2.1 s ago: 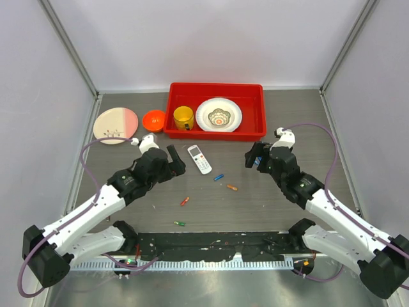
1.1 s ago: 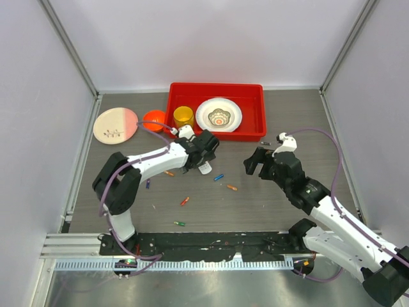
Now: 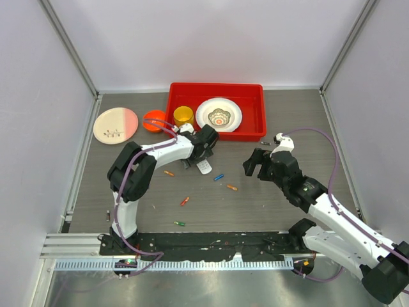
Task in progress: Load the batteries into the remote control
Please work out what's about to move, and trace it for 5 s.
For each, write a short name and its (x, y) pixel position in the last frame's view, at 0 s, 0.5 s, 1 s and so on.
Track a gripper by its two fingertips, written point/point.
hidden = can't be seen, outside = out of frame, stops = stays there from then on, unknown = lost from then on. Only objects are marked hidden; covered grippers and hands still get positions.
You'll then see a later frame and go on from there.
white remote control: (199, 159) (197, 162) (200, 161) (200, 160) (210, 158) (212, 156) (212, 158) (215, 161) (222, 161) (220, 162) (219, 162)
white battery cover: hidden hidden hidden hidden (213, 171) (213, 169) (214, 171) (218, 173) (226, 172) (223, 173) (223, 173)
robot's left gripper: (189, 164)/(204, 156) (193, 164)/(202, 159) (199, 161)/(206, 159) (199, 156)/(201, 157) (212, 156)/(211, 154) (213, 154)/(212, 153) (213, 154)/(212, 153) (208, 151)/(207, 152) (207, 152)/(219, 152) (212, 156)/(221, 156) (218, 156)/(224, 155)
robot's right gripper: (245, 164)/(265, 167) (244, 164)/(265, 167) (232, 163)/(248, 164) (220, 172)/(227, 170) (214, 172)/(218, 167) (208, 171)/(212, 167) (206, 172)/(207, 170) (212, 173)/(217, 168) (222, 177)/(232, 170) (219, 179)/(229, 172) (219, 180)/(229, 172)

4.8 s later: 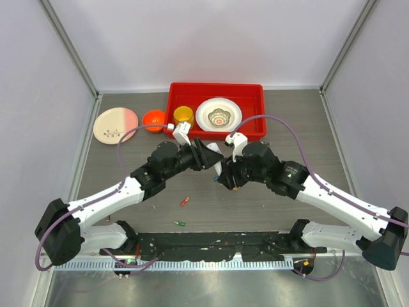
white remote control: (219, 162) (219, 162) (212, 164) (204, 165) (198, 166) (193, 173) (193, 175) stops
white battery cover: (223, 173) (223, 173) (218, 175) (212, 176) (206, 176) (199, 182) stops
robot's left gripper: (216, 156)/(223, 156) (221, 155)/(224, 155) (215, 160)/(218, 159) (202, 159)/(205, 159) (195, 158)/(198, 158) (191, 164)/(196, 164) (192, 167)/(197, 167) stops
robot's right gripper: (219, 179)/(229, 172) (219, 180)/(229, 172) (217, 181)/(233, 169) (220, 175)/(235, 172) (216, 174)/(224, 176) (216, 175)/(225, 177) (213, 178)/(220, 180) (207, 182)/(212, 184) (204, 183)/(209, 186) stops

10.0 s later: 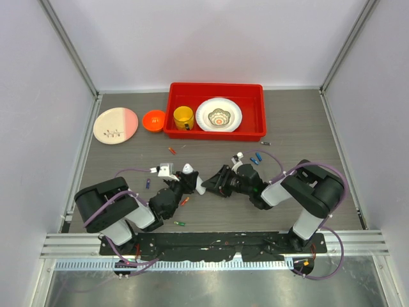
white battery cover: (201, 187) (200, 187) (200, 187) (200, 187) (200, 187) (201, 186) (202, 186) (204, 186) (206, 187) (211, 189) (213, 190)
robot's left gripper: (193, 171)/(197, 171) (192, 171)/(197, 171) (193, 172)/(197, 172) (193, 172)/(197, 172) (193, 172)/(197, 172) (193, 172)/(197, 172) (192, 172)/(197, 172) (192, 172)/(196, 172) (191, 172)/(196, 172) (188, 172)/(192, 172) (185, 164)/(189, 164)
robot's right gripper: (202, 185)/(207, 188) (202, 185)/(206, 188) (203, 186)/(205, 188) (203, 186)/(205, 188) (203, 186)/(205, 188) (204, 186)/(206, 188) (205, 186)/(207, 188) (208, 186)/(210, 188) (212, 186)/(214, 188) (215, 184)/(219, 187) (218, 165)/(226, 166)

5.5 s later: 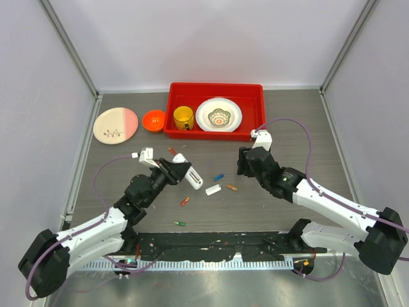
white remote control: (188, 171) (204, 183) (198, 191) (193, 198) (193, 198) (194, 199) (194, 200) (194, 200) (194, 200) (194, 200) (190, 192)
robot's left gripper: (187, 163)/(189, 163) (204, 173)/(205, 172) (203, 182)/(203, 182) (196, 188)/(196, 188) (196, 189)/(196, 189) (196, 189)/(197, 189) (197, 190)/(197, 190) (197, 190)/(198, 190) (197, 190)/(198, 190) (197, 190)/(198, 190) (192, 181)/(193, 181)
robot's right gripper: (239, 162)/(254, 161) (248, 160)/(264, 159) (242, 170)/(255, 169) (232, 187)/(243, 183) (232, 189)/(240, 186) (233, 190)/(238, 188) (232, 190)/(238, 188) (232, 189)/(240, 186) (230, 185)/(237, 183) (236, 184)/(237, 183) (243, 177)/(244, 177)

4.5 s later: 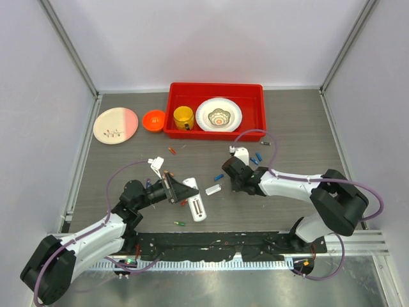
white remote control: (194, 200) (190, 192) (187, 187) (186, 186) (187, 189) stops
robot's left gripper: (197, 190)/(198, 190) (191, 180)/(193, 180) (185, 177)/(186, 176) (185, 177)/(186, 177) (187, 180)/(188, 179) stops
robot's right gripper: (236, 183)/(237, 183) (243, 177)/(244, 178) (242, 179)/(244, 182) (236, 171)/(244, 180) (231, 181)/(250, 178) (232, 176)/(249, 171) (233, 178)/(249, 174) (234, 180)/(248, 176) (234, 179)/(247, 175) (235, 178)/(245, 175) (234, 178)/(244, 182)

